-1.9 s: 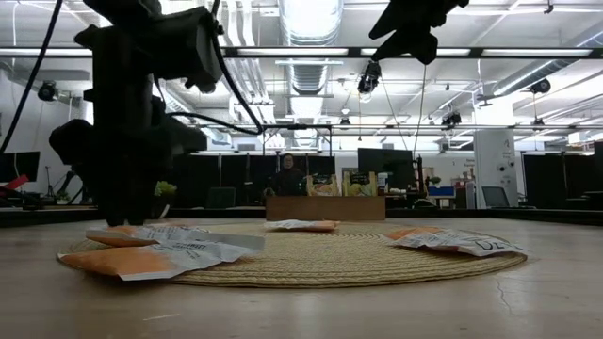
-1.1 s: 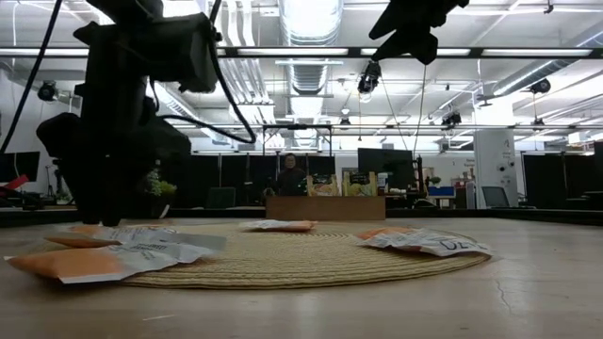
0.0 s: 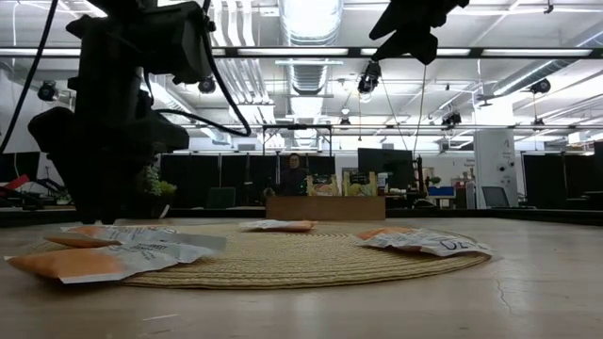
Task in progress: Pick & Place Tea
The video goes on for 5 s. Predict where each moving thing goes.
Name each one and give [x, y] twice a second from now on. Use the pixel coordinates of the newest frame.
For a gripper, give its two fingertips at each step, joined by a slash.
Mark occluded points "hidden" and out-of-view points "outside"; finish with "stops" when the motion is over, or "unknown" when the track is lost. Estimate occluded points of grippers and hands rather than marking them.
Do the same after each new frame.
orange and white tea packet: [117, 228] [118, 223] [142, 198] [200, 156] [231, 146] [260, 151] [292, 162] [291, 172] [292, 179] [289, 183] [290, 187]
robot's left gripper: [91, 216]/[107, 216] [97, 234]/[102, 235] [131, 186]/[131, 186] [199, 152]/[199, 152] [231, 141]/[231, 141] [259, 145]/[259, 145] [290, 158]/[290, 158] [293, 166]/[293, 166] [291, 171]/[291, 171] [289, 177]/[289, 177] [290, 183]/[290, 183]

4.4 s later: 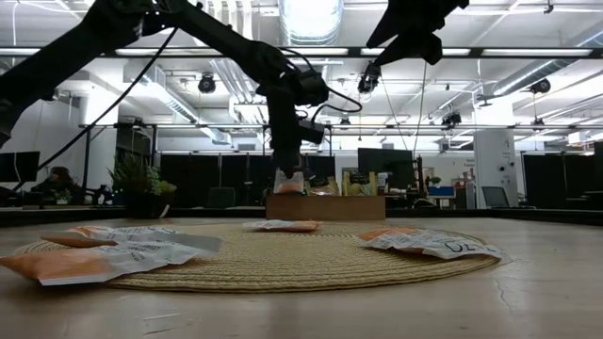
robot's left gripper: [290, 175]/[290, 175] [288, 183]/[288, 183] [293, 182]/[293, 183] [291, 179]/[291, 184] [291, 179]/[291, 184] [292, 180]/[291, 186] [288, 174]/[287, 187] [293, 161]/[292, 175] [285, 136]/[289, 145] [281, 106]/[288, 101] [271, 133]/[282, 126]
robot's right gripper: [368, 48]/[374, 63] [367, 48]/[375, 64] [367, 48]/[375, 64] [367, 49]/[375, 64] [367, 49]/[375, 64] [367, 50]/[375, 65] [367, 50]/[375, 65] [368, 50]/[375, 65] [368, 50]/[376, 65] [375, 54]/[380, 68] [384, 59]/[386, 72]

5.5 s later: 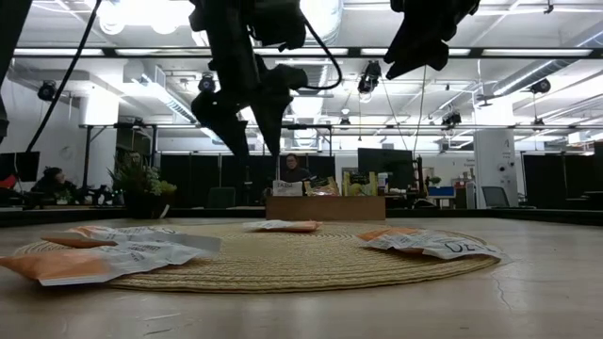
orange and white tea packet: [282, 226] [282, 226] [282, 226] [282, 226] [282, 226] [282, 226] [282, 226] [282, 226] [283, 225] [284, 225] [286, 201]
orange and white tea packet: [108, 238] [108, 238] [108, 238] [108, 238] [108, 238] [108, 238] [108, 238] [111, 238] [115, 237] [118, 236] [124, 236]
orange and white tea packet: [106, 260] [106, 260] [106, 260] [106, 260] [106, 260] [106, 260] [106, 260] [109, 260] [112, 259] [115, 259] [119, 259]
orange and white tea packet: [429, 243] [429, 243] [429, 243] [429, 243] [429, 243] [429, 243] [429, 243] [432, 243] [434, 244] [437, 244] [443, 244]
round woven placemat: [260, 255] [260, 255] [260, 255] [260, 255] [260, 255] [260, 255] [260, 255] [264, 255] [267, 255] [270, 255] [277, 256]
robot's left gripper: [249, 161]/[274, 151] [253, 158]/[282, 145] [253, 151]/[286, 132] [262, 162]/[298, 142] [252, 179]/[288, 164] [245, 208]/[282, 199] [258, 203]/[295, 191] [262, 194]/[301, 187] [240, 217]/[280, 217] [250, 226]/[279, 226] [265, 224]/[265, 224]
robot's right gripper: [385, 63]/[388, 76] [384, 63]/[387, 76] [387, 64]/[389, 77] [416, 71]/[414, 83] [426, 77]/[425, 91] [419, 67]/[421, 83] [421, 67]/[419, 82] [424, 69]/[419, 82] [428, 73]/[422, 85] stops

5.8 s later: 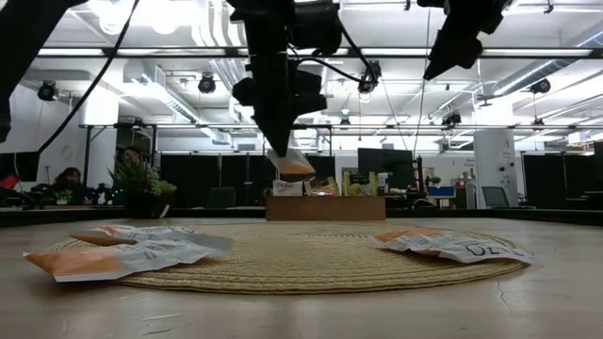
orange and white tea packet: [291, 163] [290, 166] [288, 170] [286, 173] [287, 179] [288, 184] [288, 186] [287, 187] [288, 187] [288, 190] [288, 195]
robot's left gripper: [281, 153]/[281, 153] [275, 149]/[275, 150] [287, 145]/[287, 145] [283, 164]/[283, 164] [283, 174]/[283, 174] [285, 174]/[285, 174] [285, 174]/[285, 174] [284, 177]/[284, 177] [287, 176]/[287, 176] [286, 175]/[287, 178] [285, 171]/[286, 177]
robot's right gripper: [431, 62]/[427, 76] [438, 31]/[436, 51] [432, 36]/[433, 53] [429, 39]/[431, 55] stops

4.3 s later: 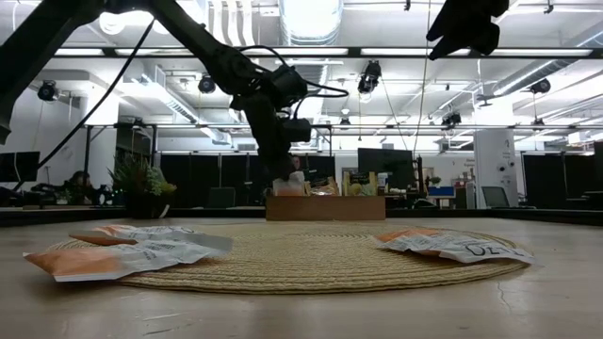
orange and white tea packet: [133, 235] [133, 235] [133, 235] [133, 235] [133, 235] [133, 235] [133, 235] [133, 235] [133, 235] [139, 231] [188, 204]
robot's left gripper: [287, 176]/[287, 177] [286, 174]/[287, 179] [288, 160]/[289, 167] [272, 141]/[274, 145] [245, 93]/[242, 90] [229, 89]/[217, 83] [233, 100]/[201, 90] [221, 161]/[176, 155] [206, 212]/[157, 212] [199, 234]/[158, 237] [197, 222]/[191, 222]
robot's right gripper: [428, 41]/[431, 57] [428, 41]/[431, 57] [428, 41]/[431, 56] [431, 49]/[432, 63] [435, 57]/[434, 70] [429, 51]/[429, 65] stops

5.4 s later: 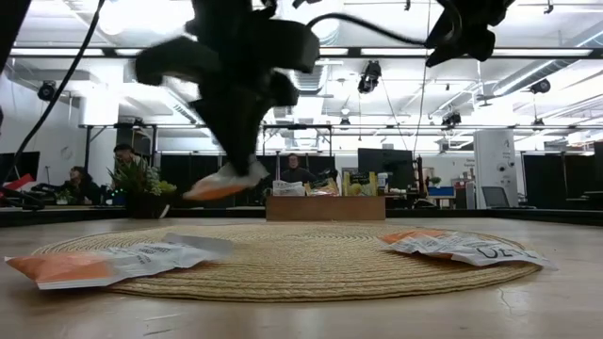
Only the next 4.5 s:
orange and white tea packet: [226, 182] [289, 164] [292, 162] [291, 164] [290, 167] [289, 169] [288, 177] [288, 187] [288, 193] [288, 193]
robot's left gripper: [241, 165]/[241, 166] [296, 151]/[296, 151] [295, 152]/[295, 152] [291, 153]/[292, 154] [287, 160]/[288, 160] [288, 158]/[288, 158] [289, 164]/[289, 164] [285, 164]/[291, 166] [290, 168]/[297, 168] [316, 148]/[323, 146]

